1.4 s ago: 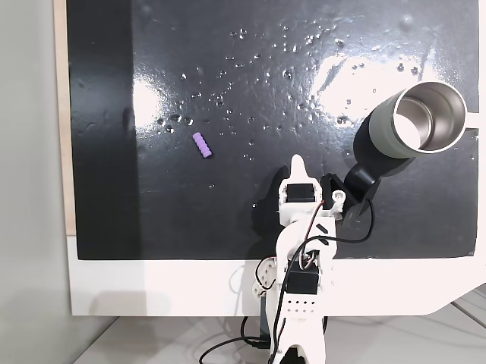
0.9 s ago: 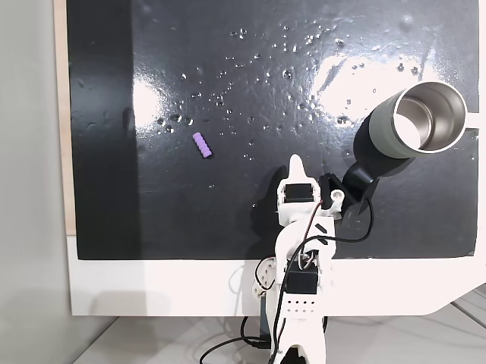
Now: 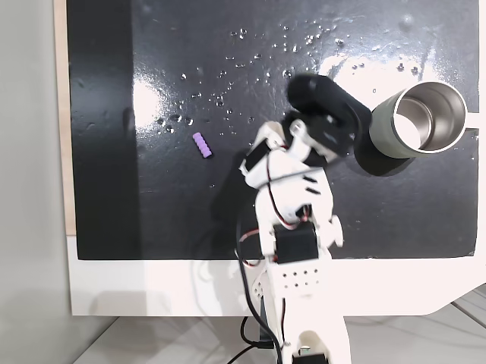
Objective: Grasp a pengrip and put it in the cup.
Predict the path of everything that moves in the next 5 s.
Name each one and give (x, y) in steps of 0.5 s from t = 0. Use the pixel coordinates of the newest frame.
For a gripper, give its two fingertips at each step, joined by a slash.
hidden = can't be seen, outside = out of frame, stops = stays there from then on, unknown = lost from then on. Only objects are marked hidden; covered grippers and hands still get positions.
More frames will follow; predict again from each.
purple pen grip: (202, 145) hidden hidden hidden hidden hidden hidden hidden hidden (480, 62) hidden
gripper: (276, 123)/(276, 123) (233, 121)/(199, 124) (223, 129)/(193, 140) (213, 135)/(185, 147) (216, 140)/(192, 151) (210, 140)/(209, 140) (221, 130)/(220, 131) (296, 115)/(295, 115) (414, 70)/(413, 69) (478, 69)/(477, 68) (457, 92)/(456, 91)

